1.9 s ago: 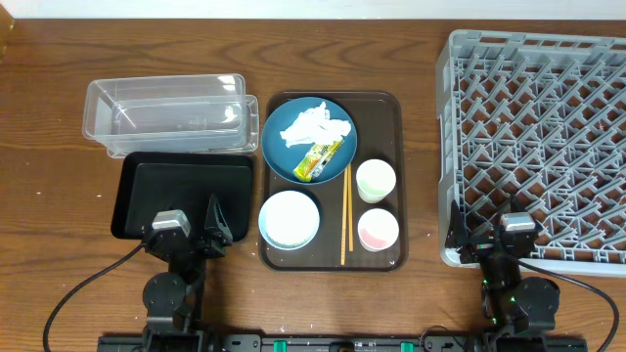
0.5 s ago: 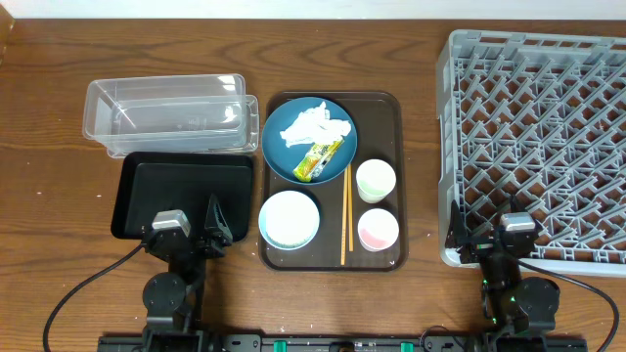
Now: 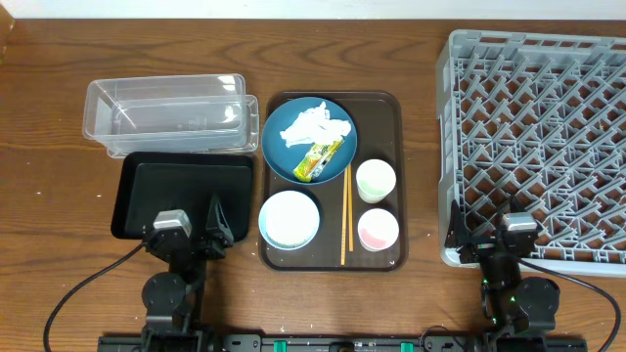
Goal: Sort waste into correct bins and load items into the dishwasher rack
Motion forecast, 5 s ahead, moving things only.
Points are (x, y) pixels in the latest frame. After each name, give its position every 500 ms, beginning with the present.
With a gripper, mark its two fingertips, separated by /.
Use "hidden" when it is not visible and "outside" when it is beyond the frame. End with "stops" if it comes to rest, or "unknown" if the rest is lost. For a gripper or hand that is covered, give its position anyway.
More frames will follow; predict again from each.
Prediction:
crumpled white napkin: (315, 126) (315, 126) (315, 126) (315, 126) (315, 126) (318, 125) (308, 116) hidden (200, 212) stops
yellow-green snack wrapper: (318, 159) (318, 159) (318, 159) (318, 159) (318, 159) (318, 159) (308, 154) (238, 191) (235, 202) stops
robot's left gripper: (175, 203)/(215, 199) (181, 203)/(222, 198) (194, 195)/(235, 189) (253, 121)/(290, 131) (300, 123)/(328, 139) (319, 147)/(331, 155) (315, 143)/(316, 144) (232, 171)/(233, 171) (198, 189)/(217, 185) (195, 175)/(221, 168) (202, 200)/(232, 192)

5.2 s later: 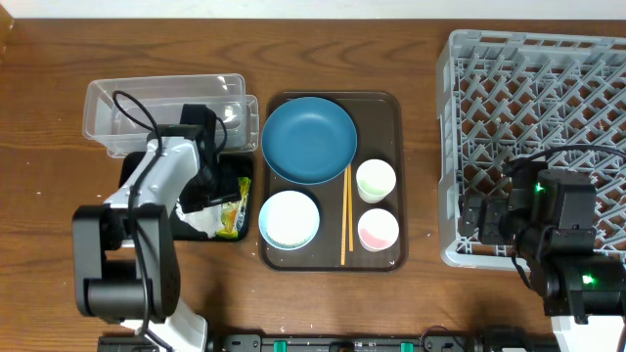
crumpled white napkin: (200, 212) (202, 216) hidden hidden hidden hidden (195, 208) (195, 207) hidden hidden (194, 123)
robot's left gripper: (203, 207)/(233, 200) (217, 213)/(220, 212) (208, 184)/(210, 184) (199, 106)/(204, 105) (199, 102)/(218, 97) (197, 157)/(221, 151) (192, 199)/(222, 190) (205, 202)/(206, 202) (184, 91)/(187, 90) (191, 117)/(217, 108) (204, 190)/(236, 180)

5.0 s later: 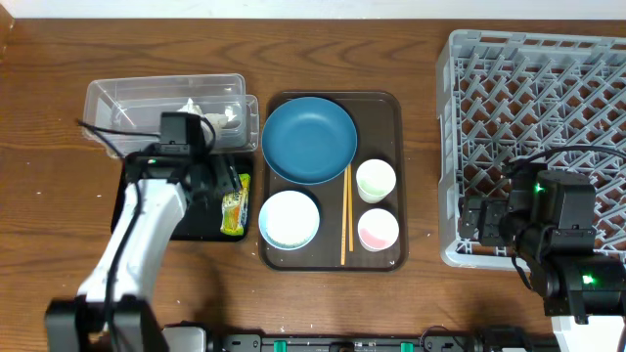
yellow-green snack wrapper: (235, 204) (233, 201) (232, 198) (198, 71) (226, 114) stops
light blue bowl: (289, 220) (289, 220) (289, 220) (289, 220) (289, 220) (289, 220) (289, 222) (284, 227) (259, 213) (227, 190) (223, 178)
white rice: (289, 219) (289, 219) (289, 219) (289, 219) (289, 219) (289, 219) (289, 221) (284, 228) (257, 216) (219, 200) (215, 204)
robot's left gripper: (204, 190)/(236, 180) (225, 212)/(243, 205) (228, 188)/(229, 187) (198, 90)/(204, 88) (190, 106)/(215, 97) (246, 188)/(272, 185) (302, 221)/(327, 228) (318, 240)/(320, 240) (284, 212)/(285, 212) (231, 179)/(231, 179) (221, 164)/(221, 164)

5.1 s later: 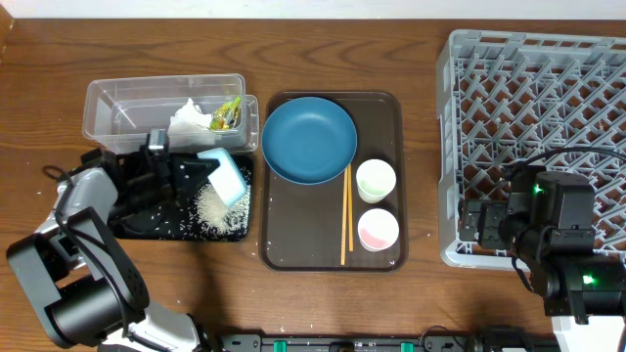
light blue bowl: (224, 176) (226, 180) (228, 183) (230, 187) (286, 207) (306, 220) (304, 226) stops
pale pink cup: (378, 230) (378, 230) (378, 230) (378, 230) (378, 230) (378, 230) (378, 230) (375, 229) (366, 210) (368, 159) (380, 170)
robot's left gripper: (216, 163)/(216, 163) (192, 165)/(191, 164) (190, 163)/(190, 163) (236, 179)/(236, 179) (307, 210)/(308, 210) (314, 224)/(330, 227) (333, 202)/(350, 209) (357, 236)/(365, 240) (340, 196)/(341, 196) (357, 165)/(357, 165) (383, 190)/(383, 190)
robot's right gripper: (460, 207)/(515, 208) (460, 207)/(515, 208) (460, 207)/(515, 208) (460, 207)/(515, 208) (460, 207)/(515, 208) (460, 208)/(515, 209) (460, 208)/(515, 209) (460, 209)/(515, 209) (458, 210)/(513, 211) (399, 213)/(426, 184) (395, 217)/(409, 185)

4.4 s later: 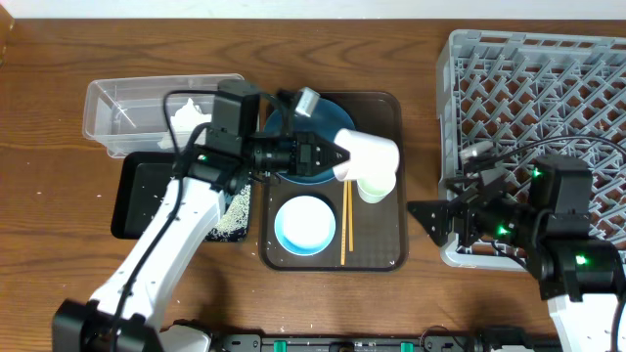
pale pink cup: (366, 156) (378, 167) (389, 178) (412, 180) (508, 159) (579, 171) (604, 212) (591, 209) stops
robot's left gripper: (350, 157)/(350, 157) (382, 189)/(382, 189) (382, 188)/(382, 188) (350, 197)/(362, 196) (257, 182)/(276, 180) (244, 180)/(264, 178) (242, 182)/(266, 180) (245, 171)/(270, 169) (323, 163)/(347, 169) (356, 190)/(364, 192) (350, 164)/(351, 165)
robot's right gripper: (406, 208)/(440, 185) (395, 217)/(410, 184) (397, 213)/(405, 190) (406, 203)/(422, 189) (504, 171)/(537, 176) (598, 180)/outside (595, 196)/outside (579, 185)/(610, 214) (518, 174)/(557, 192) (515, 175)/(555, 192) (501, 171)/(546, 187)

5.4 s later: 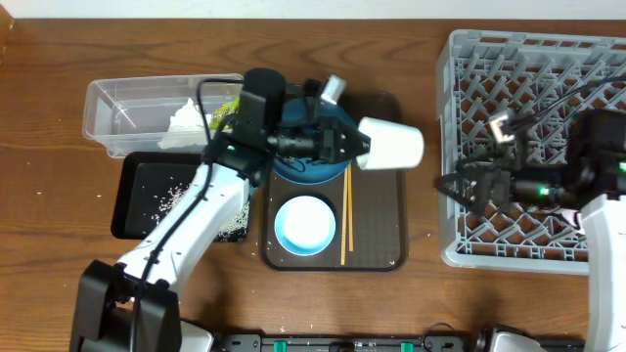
pale green cup: (389, 145) (402, 159) (410, 162) (407, 158) (429, 163) hidden hidden hidden hidden hidden hidden
robot's left gripper: (379, 148)/(379, 148) (396, 167)/(396, 167) (398, 163)/(398, 163) (397, 160)/(398, 160) (350, 191)/(362, 189) (255, 176)/(272, 174) (244, 177)/(263, 174) (243, 178)/(262, 175) (240, 184)/(260, 181) (219, 202)/(245, 198) (218, 202)/(244, 198)
robot's right gripper: (430, 184)/(448, 166) (416, 182)/(422, 158) (414, 185)/(420, 160) (414, 180)/(418, 163) (428, 181)/(444, 172) (570, 143)/(600, 156) outside outside (618, 117)/outside (424, 97)/(458, 101) (345, 143)/(369, 142)

